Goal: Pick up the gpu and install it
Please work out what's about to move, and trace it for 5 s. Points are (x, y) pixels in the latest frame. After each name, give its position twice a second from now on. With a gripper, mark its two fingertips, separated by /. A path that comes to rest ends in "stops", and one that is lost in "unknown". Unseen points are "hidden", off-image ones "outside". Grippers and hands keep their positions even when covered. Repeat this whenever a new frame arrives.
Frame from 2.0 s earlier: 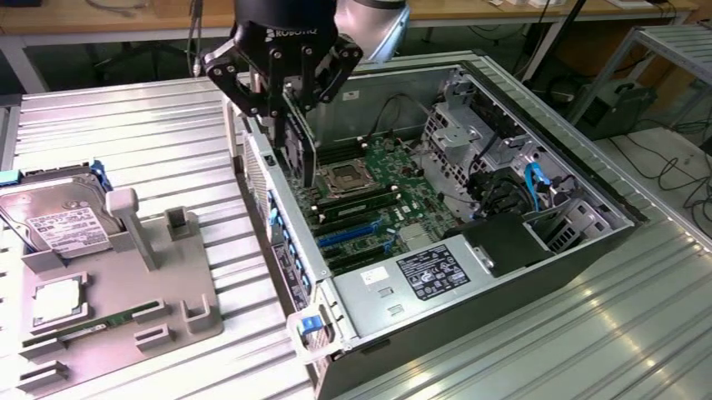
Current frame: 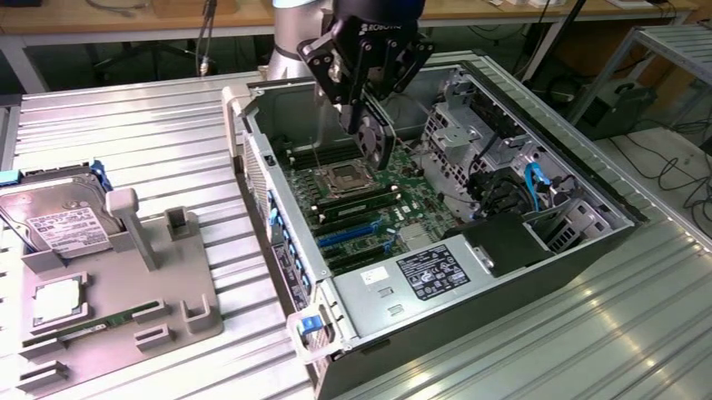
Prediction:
green graphics card with black fan: (362, 120) (367, 119) (372, 117) (377, 116) (383, 114) (388, 113) (393, 112) (397, 111) (400, 110) (404, 109) (408, 108)
gripper: (365, 125)/(351, 129) (370, 125)/(356, 128) (374, 124)/(360, 127) (379, 123)/(365, 126) (385, 122)/(371, 125) (390, 121)/(376, 124) (394, 120)/(381, 123) (397, 120)/(384, 123) (402, 119)/(388, 122) (404, 118)/(391, 121) (408, 118)/(395, 121)

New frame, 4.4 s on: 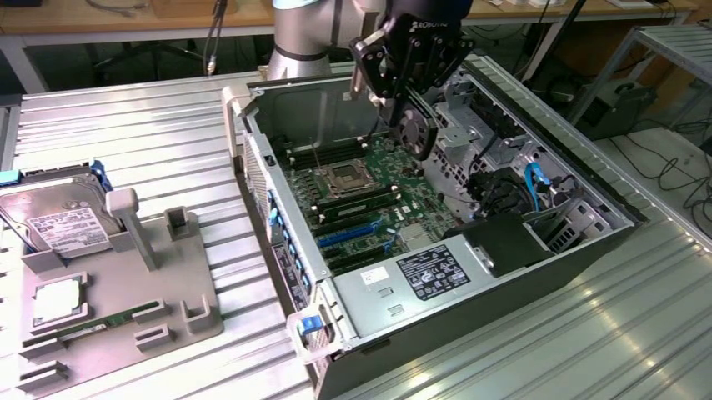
green graphics card with black fan: (403, 109) (407, 108) (412, 107) (416, 107) (420, 106) stops
gripper: (404, 119)/(390, 122) (407, 118)/(394, 121) (412, 117)/(399, 120) (417, 117)/(404, 120) (419, 117)/(407, 119) (425, 116)/(413, 118) stops

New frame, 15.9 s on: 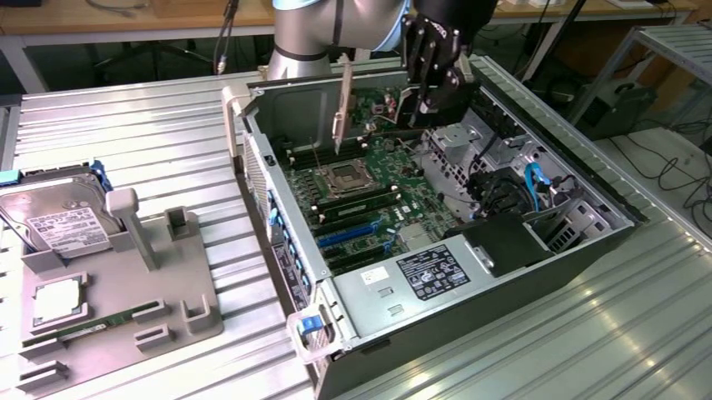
green graphics card with black fan: (402, 108) (400, 111) (399, 113) (399, 114) (398, 116) (398, 118) (397, 119) (396, 122) (396, 125) (395, 127) (394, 130)
gripper: (411, 114)/(417, 124) (408, 119)/(415, 128) (407, 121)/(414, 131) (407, 122)/(414, 131) (406, 124)/(413, 134) (405, 126)/(413, 135) (405, 127)/(412, 137) (404, 129)/(412, 139) (404, 131)/(411, 141) stops

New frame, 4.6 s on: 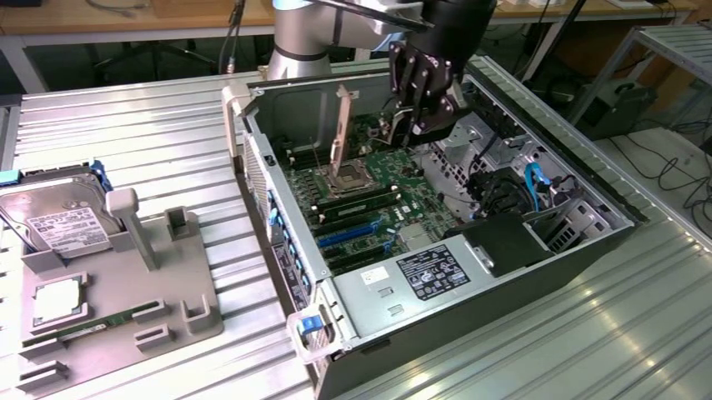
green graphics card with black fan: (395, 127) (394, 131) (392, 135) (391, 139) (390, 143) (388, 145) (388, 147) (387, 149) stops
gripper: (403, 134)/(410, 143) (402, 137)/(409, 146) (400, 141)/(407, 151) (398, 146)/(405, 155) (397, 148)/(403, 157) (396, 150)/(403, 159) (395, 151)/(402, 161) (395, 153)/(401, 163) stops

